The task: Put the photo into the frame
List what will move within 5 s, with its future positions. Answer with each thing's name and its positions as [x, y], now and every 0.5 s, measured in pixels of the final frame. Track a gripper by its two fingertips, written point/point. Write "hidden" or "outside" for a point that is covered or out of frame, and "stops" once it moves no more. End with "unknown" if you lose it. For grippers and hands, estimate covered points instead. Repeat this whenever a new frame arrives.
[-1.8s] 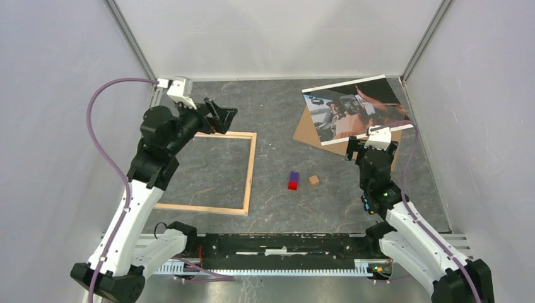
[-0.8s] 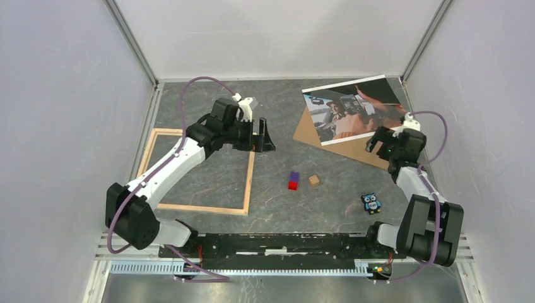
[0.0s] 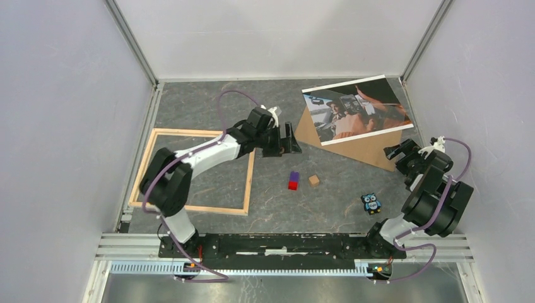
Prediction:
wooden picture frame: [196, 170] [196, 170] [196, 170] [196, 170] [196, 170] [196, 170] [196, 170] [196, 170] [197, 170] [199, 170] [208, 171]
clear plastic pane: [355, 119] [355, 119] [355, 119] [355, 120] [351, 123] [348, 125] [348, 125] [351, 119] [352, 112] [350, 109] [349, 107]
robot's left gripper: [283, 154]/[301, 151] [304, 132]/[321, 125] [305, 137]/[322, 129] [305, 137]/[322, 128] [306, 137]/[323, 128] [309, 137]/[324, 129] [308, 137]/[324, 129] [300, 124]/[319, 118] [250, 162]/[271, 158] [247, 170]/[268, 164] [260, 171]/[280, 166]
robot's right gripper: [385, 149]/[398, 161] [382, 150]/[395, 162] [381, 151]/[393, 163] [381, 147]/[392, 159] [377, 147]/[377, 156] [373, 143]/[375, 151] [375, 151]/[376, 152] [385, 145]/[385, 145] [389, 127]/[389, 127] [384, 127]/[384, 127] [384, 121]/[384, 121]

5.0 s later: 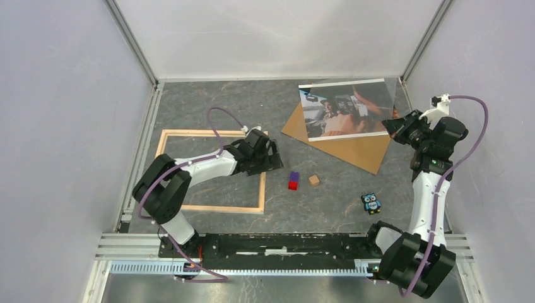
clear plastic pane: [349, 107] [351, 99] [323, 92] [241, 101] [215, 131] [217, 147] [216, 152] [212, 158] [213, 165] stops
robot's left gripper: [263, 171]/[283, 166] [271, 146]/[293, 145] [245, 121]/[268, 121] [217, 117]/[239, 118] [205, 116]/[228, 118] [211, 118]/[236, 119] [211, 119]/[236, 122] [211, 122]/[237, 126] [220, 126]/[246, 130] [216, 129]/[243, 132] [211, 127]/[238, 130]
robot's right gripper: [384, 121]/[384, 121] [390, 102]/[390, 102] [359, 79]/[359, 79] [262, 90]/[262, 90] [242, 127]/[242, 127] [254, 150]/[254, 150] [249, 154]/[249, 154] [249, 168]/[249, 168] [251, 176]/[251, 176] [252, 177]/[252, 177] [253, 179]/[253, 179]

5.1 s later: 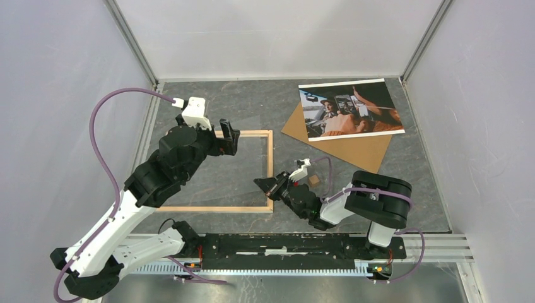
robot's right gripper: [255, 179]/[255, 179] [255, 180]/[255, 180] [253, 184]/[253, 184] [253, 183]/[253, 183] [255, 186]/[255, 186] [257, 188]/[257, 188] [257, 189]/[257, 189] [256, 190]/[256, 190] [255, 192]/[255, 192] [254, 193]/[254, 193] [248, 190]/[258, 193]

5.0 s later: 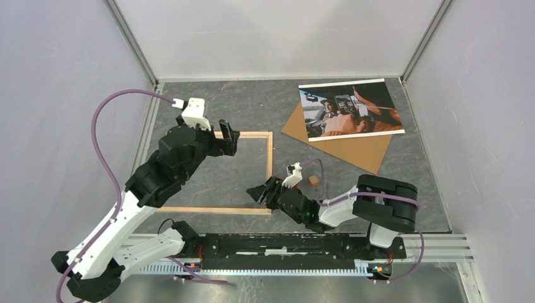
clear plastic pane: [213, 172] [213, 172] [213, 172] [212, 170] [207, 160] [195, 153] [196, 165] [205, 170] stops
robot's left gripper: [211, 128]/[238, 131] [212, 129]/[238, 132] [215, 131]/[241, 134] [216, 131]/[242, 134] [213, 130]/[239, 133] [205, 117]/[231, 121] [211, 123]/[237, 126] [210, 125]/[236, 127] stops
robot's right gripper: [248, 189]/[258, 192] [250, 179]/[263, 181] [250, 167]/[260, 168] [249, 167]/[250, 167] [245, 155]/[245, 155] [215, 147]/[215, 147] [227, 167]/[227, 167] [239, 173]/[239, 173] stops

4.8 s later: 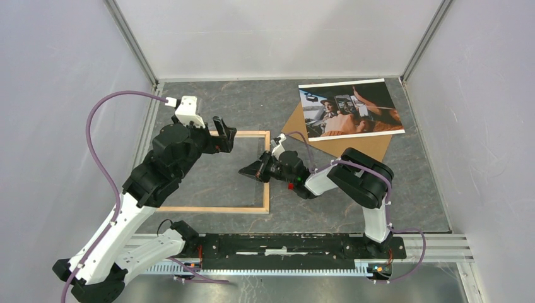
robot's left gripper: [209, 126]/[234, 128] [210, 126]/[235, 128] [210, 126]/[235, 128] [210, 126]/[235, 128] [210, 126]/[235, 128] [210, 126]/[235, 128] [211, 126]/[236, 128] [212, 126]/[238, 128] [214, 127]/[239, 129] [216, 128]/[241, 129] [225, 131]/[249, 133]
robot's right gripper: [240, 172]/[240, 172] [243, 173]/[243, 173] [245, 172]/[245, 172] [246, 172]/[246, 172] [245, 172]/[245, 172] [245, 174]/[248, 175] [242, 170]/[252, 173] [249, 172]/[262, 172] [262, 162]/[280, 155] [286, 160]/[308, 154] [330, 146]/[353, 146]

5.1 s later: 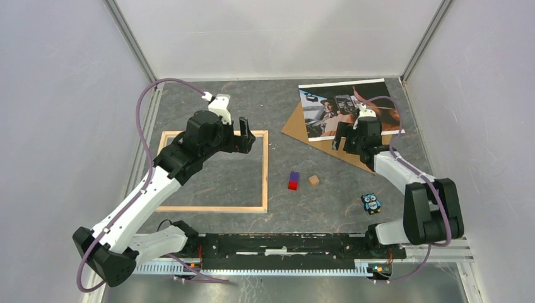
robot's left gripper: [230, 133]/[254, 137] [253, 140]/[273, 144] [288, 141]/[306, 135] [306, 134]/[322, 124] [307, 138]/[322, 128] [313, 137]/[326, 124] [314, 131]/[325, 118] [315, 119]/[326, 107] [315, 119]/[326, 109] [314, 121]/[316, 119] [307, 119]/[307, 119]
robot's right gripper: [333, 143]/[354, 146] [323, 123]/[341, 126] [331, 122]/[349, 124] [334, 122]/[350, 125] [334, 122]/[350, 125] [333, 122]/[349, 125] [332, 121]/[347, 124] [332, 121]/[347, 124] [331, 120]/[346, 123] [331, 120]/[346, 123] [338, 124]/[356, 126]

